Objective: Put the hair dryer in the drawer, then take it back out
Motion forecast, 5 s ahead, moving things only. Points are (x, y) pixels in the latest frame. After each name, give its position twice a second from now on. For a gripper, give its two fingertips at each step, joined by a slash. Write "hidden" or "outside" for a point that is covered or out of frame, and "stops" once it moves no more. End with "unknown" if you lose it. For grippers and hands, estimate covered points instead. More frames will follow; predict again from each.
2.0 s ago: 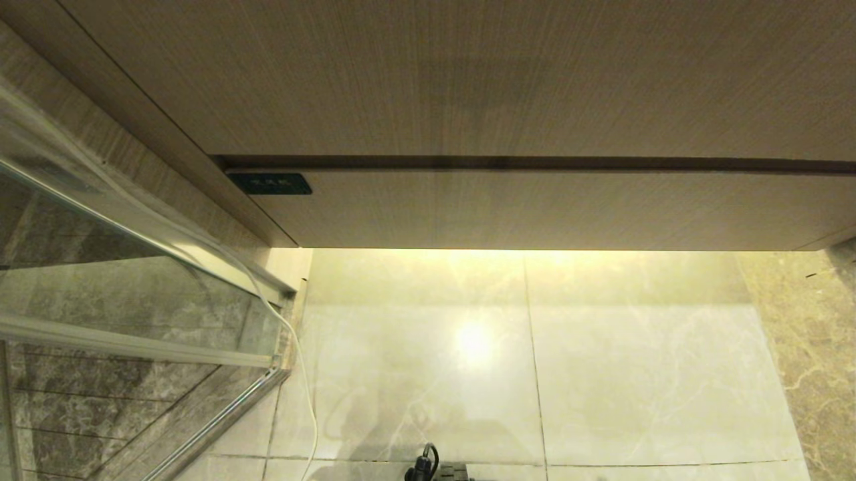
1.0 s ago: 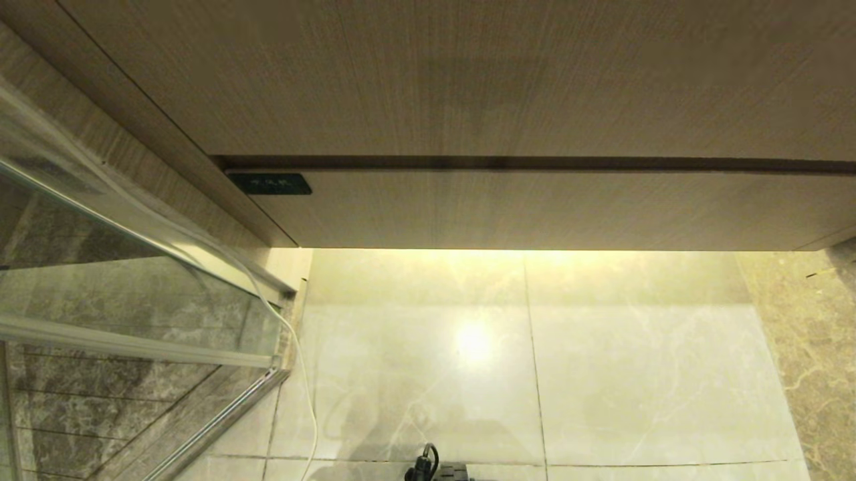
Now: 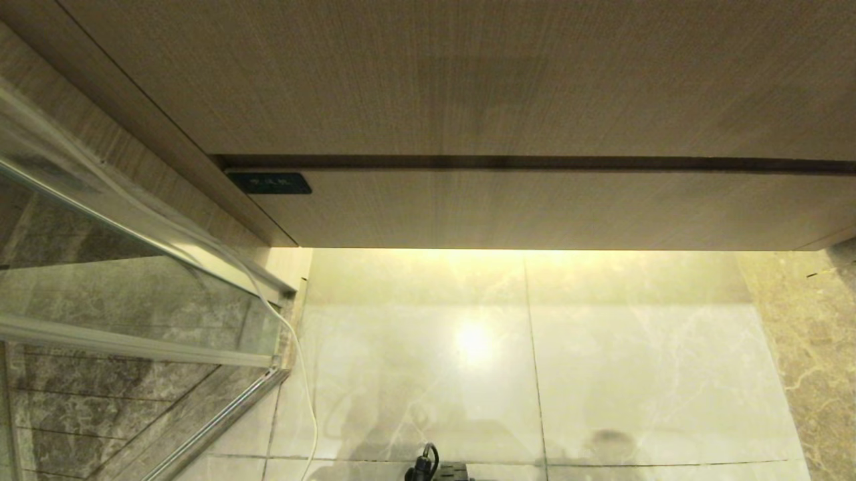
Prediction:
robot's right gripper: outside outside (732, 260)/(733, 257) (706, 303)/(712, 250) (662, 273)/(679, 192) (636, 251)/(658, 165) (622, 265)/(638, 181) (610, 254)/(629, 172) (604, 246)/(624, 166) (595, 240)/(618, 163) (591, 244)/(612, 171)

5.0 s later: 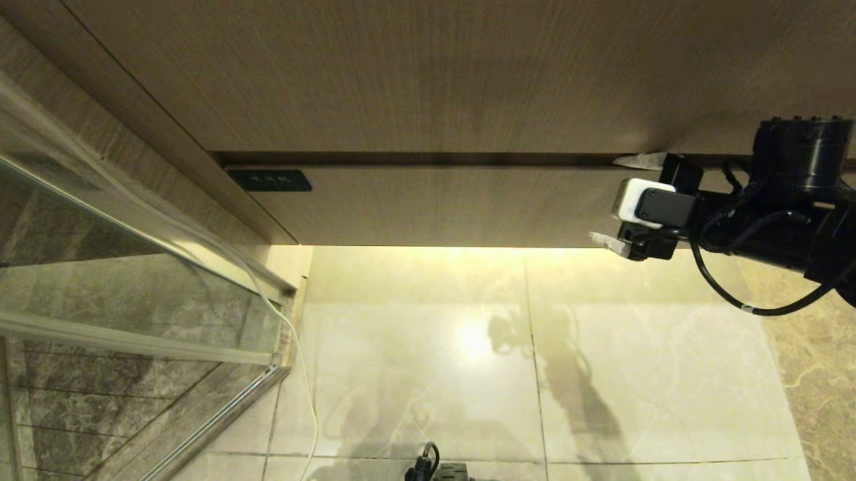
wooden drawer: (546, 204) (546, 212) (548, 236) (549, 254) (551, 268) (553, 294) (556, 321) (558, 334) (578, 346) (617, 370) (629, 382)
robot's right gripper: (591, 244)/(612, 171) (601, 276)/(614, 204) (624, 312)/(633, 239) (663, 366)/(667, 285) (733, 403)/(759, 314) (818, 411)/(839, 354) outside outside outside outside outside

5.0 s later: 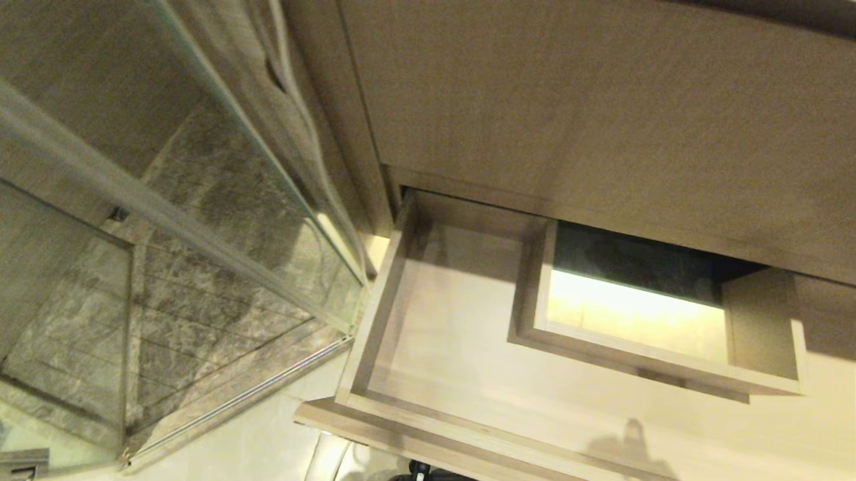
wooden drawer: (629, 382) (555, 346) (528, 338) (523, 345) (517, 351) (513, 353) (511, 358) (513, 377) (518, 412) (523, 442) (524, 454)
white hair dryer: hidden hidden hidden hidden (816, 16) (779, 44) (769, 67) (782, 89) (809, 126) (830, 156) (839, 170)

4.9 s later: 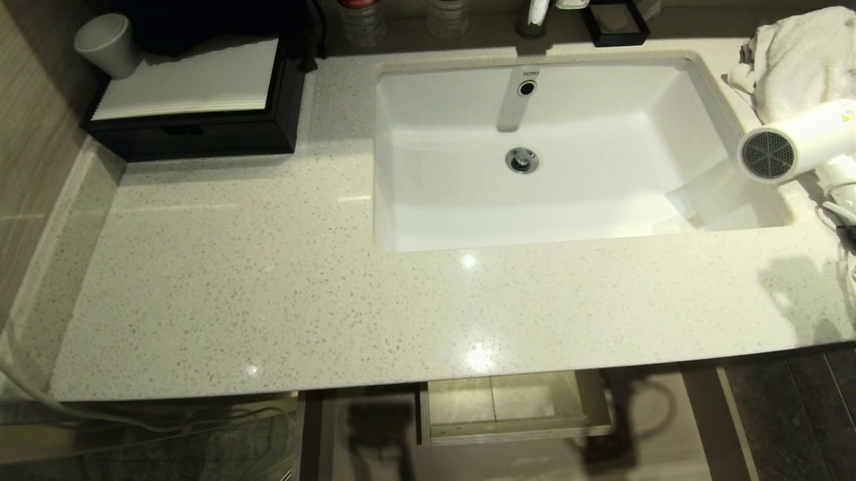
wooden drawer: (524, 454) (524, 454) (524, 454) (524, 454) (524, 454) (524, 454) (524, 454) (524, 454) (524, 454) (524, 449) (520, 423)
white hair dryer: (839, 170) (839, 170) (839, 170) (839, 170) (839, 170) (838, 170) (835, 170) (836, 164) (845, 144) (853, 120) hidden
robot's right gripper: outside outside outside outside outside (846, 245)/outside (824, 240)/outside (844, 232)/outside outside outside outside

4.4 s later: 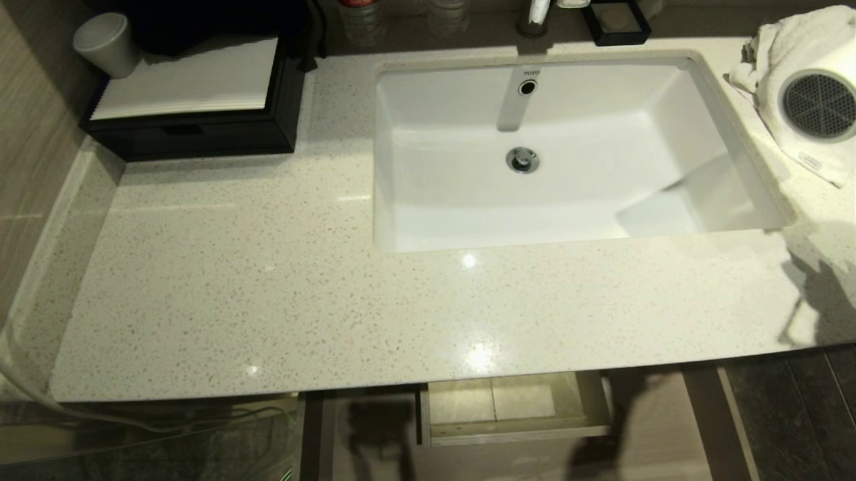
wooden drawer: (524, 454) (520, 428) (517, 403) (512, 375) (508, 344) (504, 313) (503, 293) (506, 288) (512, 279) (520, 287) (527, 294)

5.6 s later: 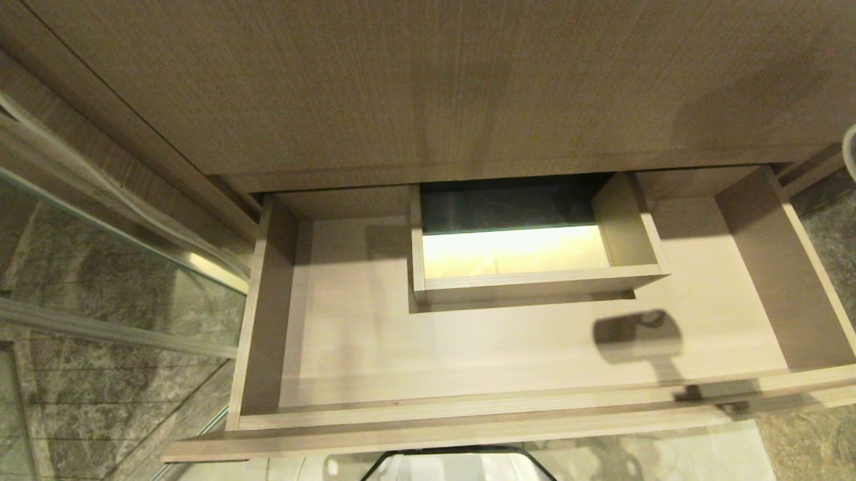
white hair dryer: (853, 155) (845, 181) (805, 219) (771, 255) (748, 257) (726, 255) (706, 256) (698, 263) stops
robot's right gripper: outside outside (819, 276)/outside (780, 296)/(813, 285) (748, 284)/(777, 276) (724, 281)/(744, 276) (705, 276)/(733, 267) (713, 262)/(760, 248) (821, 283)/(823, 282) outside outside

